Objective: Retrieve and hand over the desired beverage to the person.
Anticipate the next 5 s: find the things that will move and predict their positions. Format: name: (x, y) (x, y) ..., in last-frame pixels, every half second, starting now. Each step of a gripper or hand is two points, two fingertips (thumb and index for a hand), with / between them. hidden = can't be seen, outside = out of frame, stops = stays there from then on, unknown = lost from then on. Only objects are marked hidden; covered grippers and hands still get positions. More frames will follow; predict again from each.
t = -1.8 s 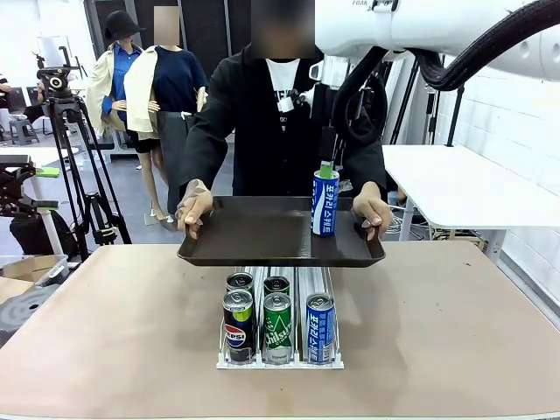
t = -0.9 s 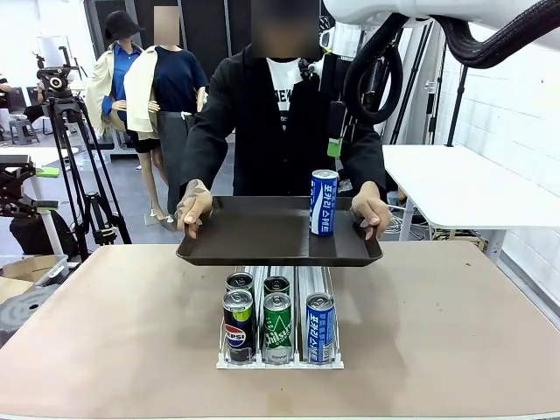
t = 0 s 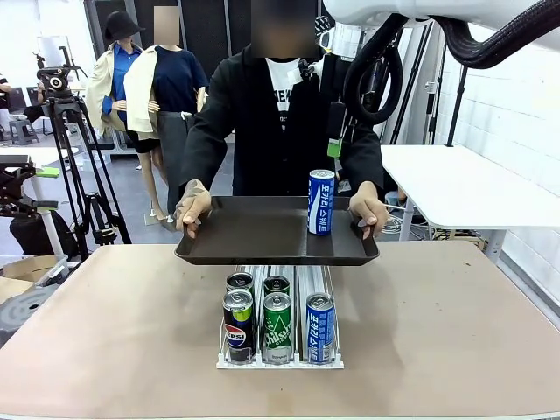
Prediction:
dark brown serving tray: (277, 231) (277, 229) (280, 184) (289, 164) (291, 180) (289, 201) (287, 210) stops
blue Pocari Sweat can: (320, 202) (320, 201) (318, 158) (318, 142) (315, 163) (312, 186) (312, 196) stops
black Pepsi can: hidden hidden (283, 233) (283, 233) (283, 233) (283, 233) (283, 233) (283, 233) (283, 220) (282, 185) (281, 151)
hand on the left: (187, 221)/(180, 230) (187, 220)/(180, 229) (198, 176)/(191, 185) (222, 158)/(216, 166) (234, 176)/(229, 183) (235, 196)/(232, 203) (246, 197)/(226, 202) (284, 214)/(261, 229) (294, 209)/(271, 226) (283, 179)/(271, 194) (268, 147)/(268, 160)
hand on the right: (373, 221)/(376, 235) (371, 219)/(375, 233) (363, 174)/(371, 187) (354, 152)/(362, 166) (346, 173)/(351, 184) (338, 198)/(344, 207) (337, 209)/(343, 217) (337, 212)/(343, 219) stops
robot's right gripper: (346, 142)/(333, 155) (359, 130)/(341, 139) (410, 150)/(392, 149) (445, 182)/(437, 168) (461, 212)/(460, 191) (458, 224)/(462, 202) stops

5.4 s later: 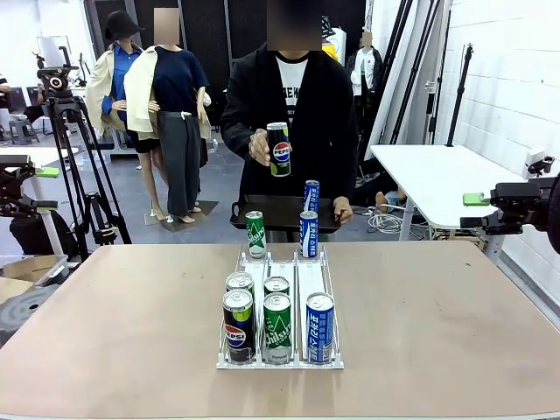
black Pepsi can: (279, 150) (280, 149) (279, 150) (280, 170) (282, 216) (282, 232) stops
hand on the left: (267, 145)/(267, 157) (269, 145)/(269, 157) (268, 147)/(268, 159) (269, 165)/(269, 178) (291, 203)/(270, 222) (292, 217)/(271, 234) (282, 215)/(262, 230) (238, 195)/(232, 212) (233, 194)/(225, 208) stops
robot's left gripper: (58, 175)/(57, 203) (58, 175)/(57, 203) (58, 175)/(57, 203) (58, 175)/(57, 203) (58, 175)/(57, 203) (58, 175)/(57, 203) (58, 175)/(57, 203) (58, 175)/(57, 203) (58, 175)/(57, 203) (58, 174)/(58, 203) (56, 157)/(55, 190)

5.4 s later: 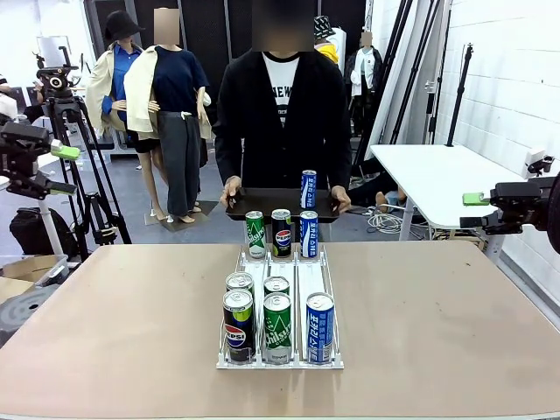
robot's left gripper: (76, 158)/(73, 190) (98, 151)/(90, 178) (128, 163)/(114, 181) (160, 178)/(138, 188) (190, 206)/(162, 206) (212, 227)/(182, 219) (234, 256)/(201, 240) (246, 277)/(212, 261) (248, 290)/(214, 273) (251, 298)/(215, 282) (252, 303)/(215, 288)

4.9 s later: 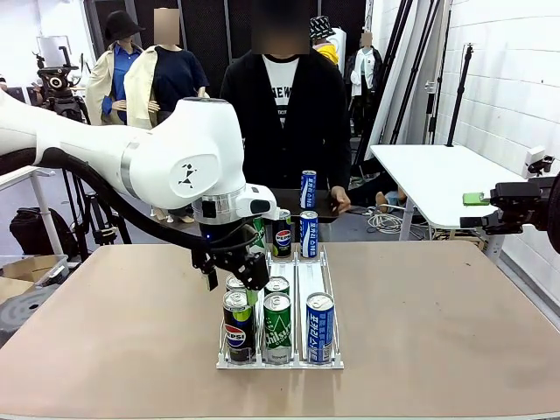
black Pepsi can: (239, 326) (239, 326) (239, 326) (239, 326) (239, 326) (240, 326) (240, 326) (240, 326) (231, 294) (218, 253) (194, 220)
black Pepsi can: (241, 306) (241, 306) (241, 306) (241, 306) (241, 306) (241, 306) (241, 306) (241, 306) (241, 310) (241, 318) (238, 326)
robot's left gripper: (252, 302)/(215, 287) (255, 307)/(218, 293) (257, 316)/(219, 303) (255, 320)/(218, 307) (256, 320)/(220, 307) (253, 318)/(228, 309) (253, 318)/(228, 309) (253, 318)/(228, 309) (249, 299)/(223, 291) (233, 242)/(205, 237) (215, 209)/(186, 205)

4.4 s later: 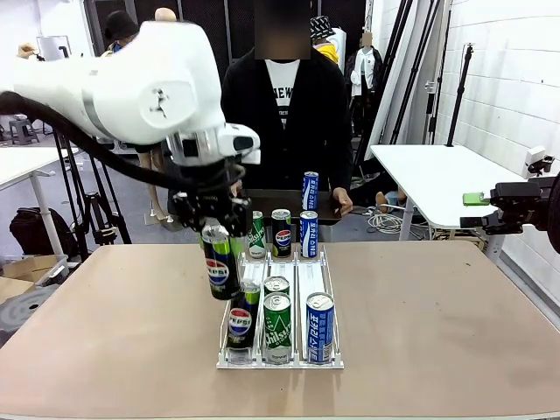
dark brown serving tray: (284, 207) (284, 207) (284, 207) (284, 207) (284, 207) (285, 203) (285, 197) (283, 189) (277, 191) (273, 213) (271, 231)
blue Pocari Sweat can: (310, 191) (310, 191) (310, 191) (310, 191) (310, 191) (310, 187) (311, 182) (312, 172) (312, 170) (313, 187) (313, 203)
black Pepsi can: (221, 262) (200, 225) (161, 207) (124, 206) (107, 210) (100, 212) stops
black Pepsi can: (242, 314) (238, 326) stops
hand on the left: (234, 196)/(227, 208) (234, 196)/(227, 208) (234, 196)/(227, 208) (234, 196)/(227, 208) (234, 196)/(227, 208) (234, 192)/(226, 204) (234, 186)/(225, 197) (229, 176)/(218, 188) (214, 176)/(201, 189) (198, 196)/(183, 210) (189, 218)/(175, 231)
hand on the right: (344, 204)/(343, 214) (344, 204)/(343, 214) (344, 204)/(343, 214) (344, 204)/(343, 214) (344, 204)/(343, 214) (344, 201)/(344, 211) (345, 195)/(346, 205) (347, 183)/(350, 196) (352, 178)/(357, 196) (361, 200)/(364, 217) (366, 220)/(369, 234)
robot's left gripper: (236, 252)/(208, 247) (221, 214)/(192, 210) (179, 193)/(149, 190) (120, 197)/(93, 193) (108, 198)/(83, 196) stops

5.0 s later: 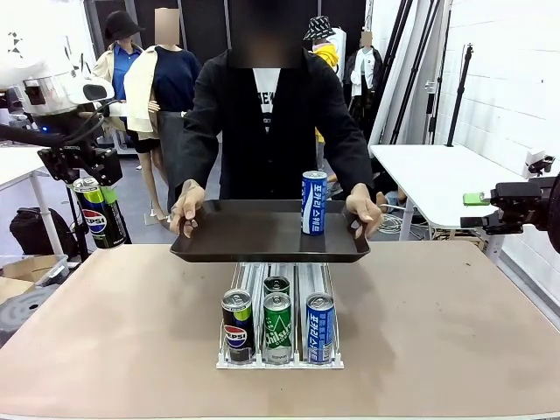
blue Pocari Sweat can: (313, 203) (313, 202) (313, 202) (314, 203) (315, 200) stops
black Pepsi can: (100, 213) (94, 193) (117, 164) (167, 144) (208, 150) (233, 164) (243, 176) (244, 183) (245, 190) (245, 199) (246, 205)
hand on the left: (189, 218)/(175, 231) (184, 215)/(174, 230) (181, 218)/(174, 230) (179, 220)/(174, 232) (178, 217)/(174, 229) (178, 212)/(173, 225) (178, 210)/(174, 224) (178, 210)/(174, 224) (178, 210)/(174, 224) (178, 212)/(174, 226) (178, 215)/(174, 229)
hand on the right: (366, 220)/(369, 234) (366, 219)/(369, 234) (367, 219)/(369, 234) (368, 220)/(371, 235) (368, 217)/(371, 232) (369, 212)/(372, 226) stops
robot's left gripper: (109, 201)/(84, 199) (106, 191)/(79, 189) (127, 143)/(98, 142) (180, 127)/(153, 126) (220, 134)/(194, 132) (248, 152)/(221, 150) (257, 165)/(232, 162) (258, 176)/(233, 173) (259, 184)/(234, 180) (258, 185)/(233, 180) (263, 179)/(226, 173)

